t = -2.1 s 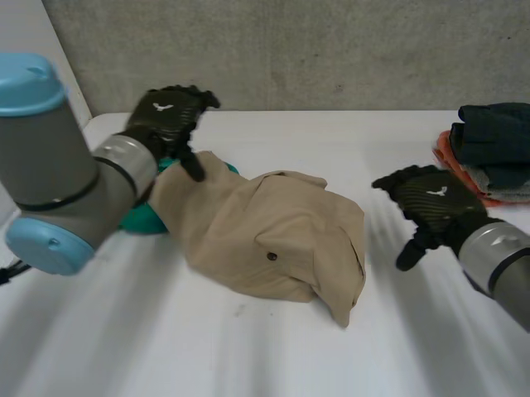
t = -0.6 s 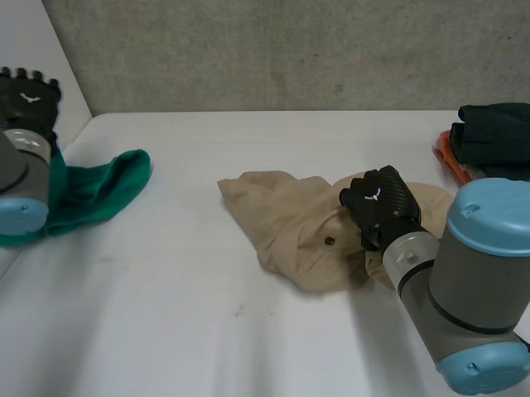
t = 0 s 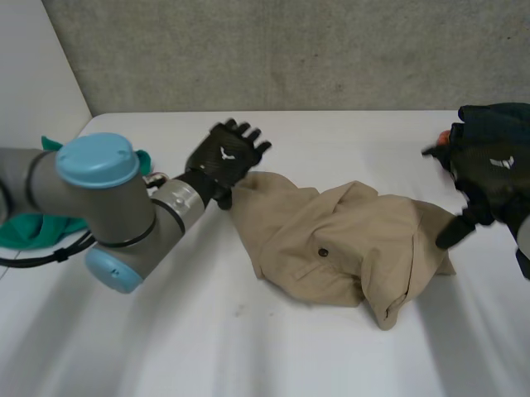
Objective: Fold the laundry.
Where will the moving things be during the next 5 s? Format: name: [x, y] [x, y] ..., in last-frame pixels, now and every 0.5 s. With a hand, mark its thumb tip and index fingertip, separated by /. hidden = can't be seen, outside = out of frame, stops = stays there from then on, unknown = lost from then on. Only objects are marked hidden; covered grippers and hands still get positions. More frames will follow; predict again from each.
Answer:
khaki shorts: [341, 244] [344, 222] [302, 214] [293, 214] [287, 211] [272, 212] [277, 220] [309, 232] [319, 232] [319, 232] [286, 193]
left robot hand: [225, 207]/[268, 145] [258, 189]/[279, 157] [226, 200]/[244, 139] [216, 245]/[237, 175] [217, 222]/[232, 183] [231, 173]/[234, 139] [229, 194]/[234, 161] [224, 260]/[240, 211] [194, 262]/[211, 194] [210, 259]/[217, 232] [194, 168]/[199, 151]
right robot hand: [441, 245]/[424, 152] [428, 186]/[426, 159] [402, 152]/[393, 90] [385, 239]/[368, 175] [344, 224]/[330, 180] [372, 175]/[359, 106] [319, 241]/[322, 203] [366, 207]/[340, 167] [393, 253]/[366, 172] [368, 302]/[349, 238] [384, 189]/[370, 153]

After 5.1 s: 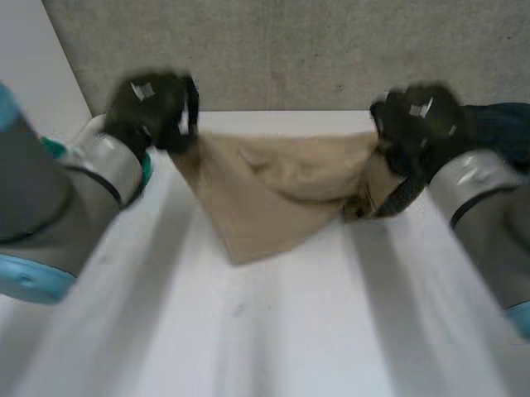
khaki shorts: [277, 184] [277, 197] [277, 211] [277, 219] [277, 209] [276, 205] [289, 218] [302, 232] [311, 212] [311, 212] [316, 220]
left robot hand: [189, 146]/[194, 128] [181, 136]/[185, 110] [173, 126]/[177, 91] [172, 159]/[179, 114] [192, 310]/[212, 258] [194, 253]/[201, 220] [197, 215]/[207, 186] [200, 177]/[213, 151] [225, 138]/[245, 71] [223, 181]/[243, 104] [234, 165]/[255, 82]
right robot hand: [389, 159]/[377, 128] [395, 178]/[375, 136] [400, 197]/[374, 143] [403, 224]/[370, 166] [391, 268]/[359, 229] [374, 234]/[351, 207] [391, 218]/[367, 190] [407, 203]/[383, 172] [393, 161]/[382, 111] [410, 261]/[388, 199] [383, 232]/[358, 160]

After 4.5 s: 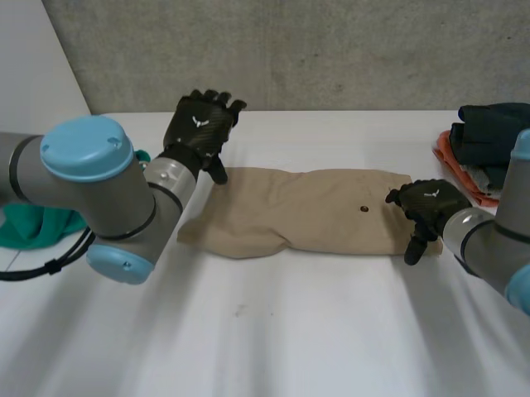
khaki shorts: [311, 212] [316, 220] [321, 228] [323, 232] [323, 235] [323, 236] [375, 204] [440, 164] [505, 124] [505, 129] [505, 134]
left robot hand: [223, 181]/[243, 104] [234, 165]/[255, 82] [246, 149]/[267, 60] [289, 208]/[309, 131] [291, 248]/[303, 182] [317, 174]/[368, 83] [328, 150]/[393, 46] [332, 143]/[402, 32] [336, 137]/[412, 18] [294, 75]/[349, 9] [253, 12]/[286, 0]
right robot hand: [410, 261]/[388, 199] [383, 232]/[358, 160] [356, 203]/[328, 121] [358, 207]/[332, 139] [376, 221]/[346, 162] [369, 279]/[331, 208] outside outside outside outside outside

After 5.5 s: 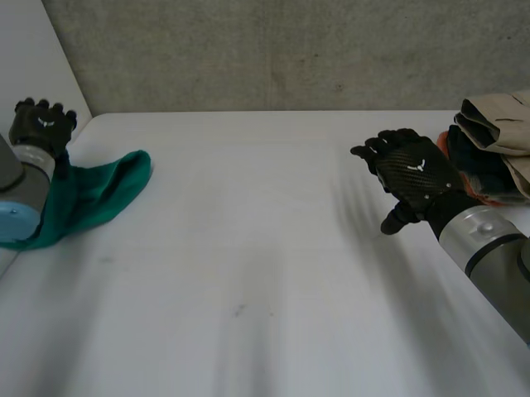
green towel: [66, 197] [89, 170] [169, 211] [248, 252] [280, 217] [389, 149] [344, 217] [312, 136] [299, 134] [286, 227] [286, 227]
yellow and black reacher tool: hidden hidden hidden [447, 248] [397, 234] hidden hidden hidden hidden hidden hidden
left robot hand: [65, 170]/[73, 115] [79, 101]/[85, 70] [109, 153]/[125, 107] [138, 206]/[165, 143] [132, 189]/[153, 153] [131, 55]/[134, 26] [239, 214]/[258, 155] [236, 120]/[246, 93] [194, 110]/[209, 68] [180, 241]/[212, 165] [194, 253]/[219, 209]
right robot hand: [385, 230]/[353, 151] [395, 237]/[365, 156] [365, 275]/[327, 196] [335, 313]/[289, 237] [313, 233]/[288, 193] [396, 45]/[384, 10] [352, 123]/[328, 88] [386, 64]/[373, 30] [410, 125]/[391, 77] [395, 247]/[360, 175] [401, 292]/[371, 214]

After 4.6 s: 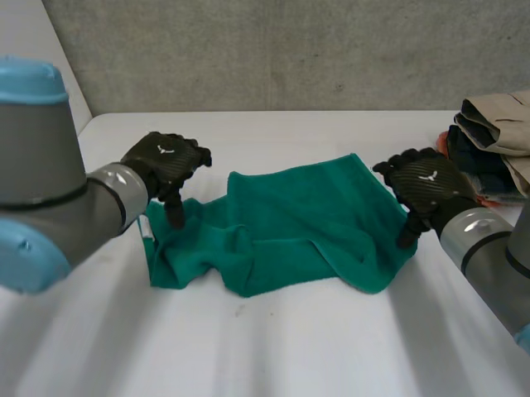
green towel: [286, 227] [286, 227] [286, 225] [297, 161] [308, 96] [304, 101] [279, 188] [269, 217] [273, 215] [275, 212] [262, 203]
left robot hand: [178, 226]/[209, 162] [198, 260]/[221, 221] [201, 239]/[219, 215] [179, 147]/[191, 132] [156, 55]/[164, 50] [157, 87]/[164, 70] [164, 206]/[180, 159] [154, 253]/[173, 206] [151, 240]/[167, 204] [151, 198]/[165, 167] [150, 179]/[163, 150]
right robot hand: [402, 245]/[374, 169] [401, 304]/[370, 226] [395, 309]/[373, 243] [427, 194]/[411, 150] [459, 78]/[449, 56] [441, 87]/[435, 68] [403, 221]/[388, 190] [406, 259]/[383, 225] [414, 260]/[393, 208] [419, 265]/[404, 191] [399, 279]/[390, 207]

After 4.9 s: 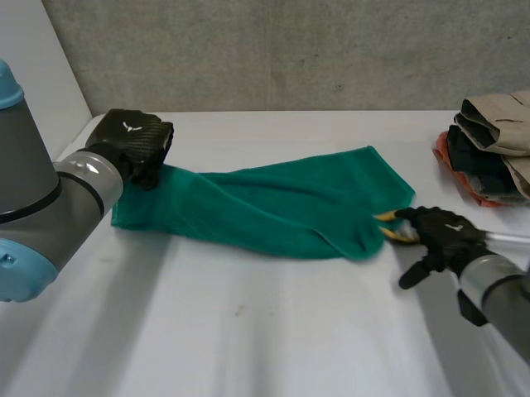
green towel: [265, 207] [249, 187] [234, 168] [239, 170] [246, 159] [208, 136] [184, 135] [198, 145] [228, 187] [255, 230] [297, 237]
left robot hand: [152, 186]/[166, 157] [142, 151]/[154, 121] [136, 108]/[148, 75] [130, 106]/[140, 76] [118, 156]/[126, 131] outside outside outside outside [157, 190]/[172, 151] [138, 186]/[152, 151]
right robot hand: [402, 285]/[396, 213] [387, 252]/[369, 180] [359, 228]/[341, 176] [381, 195]/[368, 174] [458, 156]/[436, 136] outside [294, 234]/[290, 170] [283, 217]/[276, 176] [349, 211]/[331, 170] [395, 251]/[371, 190] [447, 218]/[423, 172]

